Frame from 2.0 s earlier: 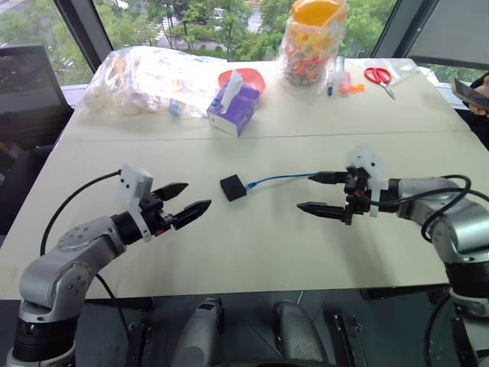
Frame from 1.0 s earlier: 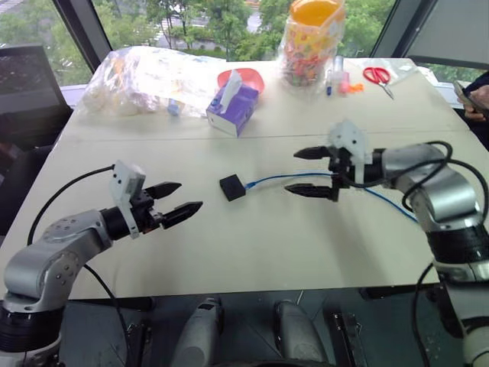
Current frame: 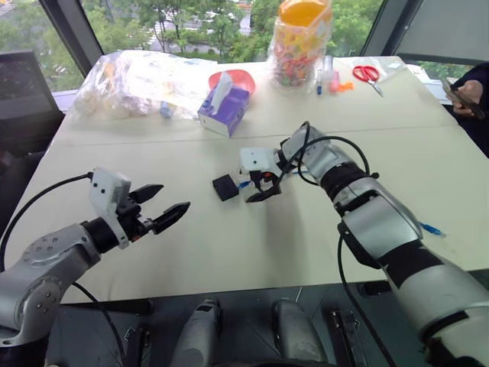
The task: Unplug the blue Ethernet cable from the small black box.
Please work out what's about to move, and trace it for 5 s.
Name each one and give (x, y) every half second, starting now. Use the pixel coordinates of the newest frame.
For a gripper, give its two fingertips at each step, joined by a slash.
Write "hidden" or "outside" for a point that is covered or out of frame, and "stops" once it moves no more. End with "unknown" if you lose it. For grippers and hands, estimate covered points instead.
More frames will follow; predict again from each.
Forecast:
small black box: (225, 187) (221, 185) (230, 138) (229, 145) (227, 154) (224, 161) (212, 179) (210, 176) stops
blue Ethernet cable: (344, 181) (338, 180) (342, 169) (342, 176) (342, 180) (339, 183) (330, 189) (329, 191) stops
left gripper: (164, 185)/(190, 203) (163, 187)/(190, 203) (183, 168)/(207, 183) (209, 148)/(227, 164) (219, 145)/(227, 157) (217, 152)/(222, 161) (205, 169)/(210, 180) (203, 165)/(209, 176) (201, 162)/(207, 173) (201, 162)/(208, 173) (203, 164)/(211, 175)
right gripper: (239, 174)/(245, 202) (239, 185)/(240, 190) (248, 141)/(249, 145) (251, 142)/(249, 148) (249, 149)/(248, 155) (246, 156)/(245, 162) (248, 158)/(247, 187) (241, 164)/(240, 186) (234, 171)/(234, 185) (236, 173)/(232, 188) (231, 176)/(230, 188)

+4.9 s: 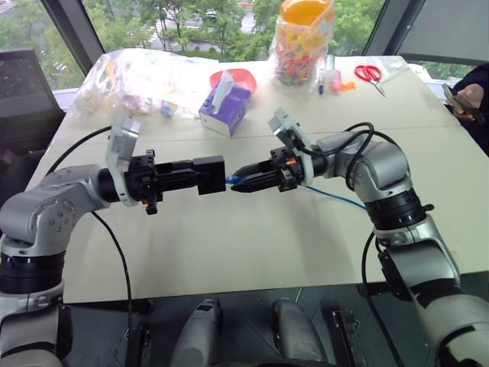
small black box: (209, 175) (210, 175) (212, 178) (213, 182) (210, 181) (208, 176) (212, 174) (215, 176) (216, 176) (216, 176) (218, 180)
left gripper: (202, 164)/(211, 175) (204, 164)/(212, 175) (206, 166)/(213, 178) (207, 171)/(214, 182) (204, 170)/(210, 182) (201, 166)/(208, 177) (205, 163)/(211, 175) (207, 165)/(214, 177) (208, 165)/(215, 177) (209, 164)/(215, 177) (211, 169)/(218, 181)
right gripper: (231, 176)/(230, 188) (231, 177)/(230, 189) (231, 180)/(230, 189) (233, 185)/(232, 192) (242, 183)/(242, 192) (246, 183)/(248, 194) (238, 177)/(237, 189) (233, 177)/(233, 186) (233, 177)/(233, 186) (234, 179)/(234, 185) (236, 184)/(235, 190)

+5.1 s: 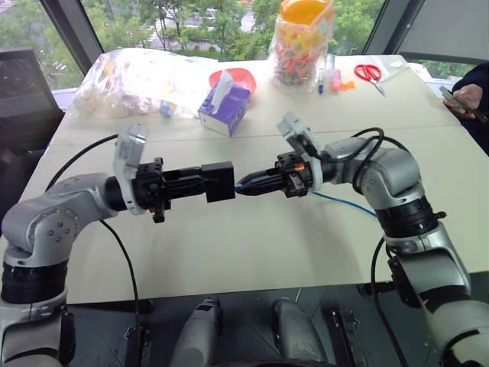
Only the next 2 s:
small black box: (219, 181) (213, 174) (234, 169) (240, 167) (240, 171)
blue Ethernet cable: (337, 200) (359, 185) (364, 176) stops
left gripper: (212, 170)/(219, 182) (207, 163)/(215, 174) (228, 162)/(235, 170) (235, 163)/(242, 172) (227, 168)/(241, 182)
right gripper: (236, 185)/(235, 191) (265, 169)/(265, 172) (276, 147)/(271, 152) (302, 131)/(279, 144) (298, 147)/(276, 161)

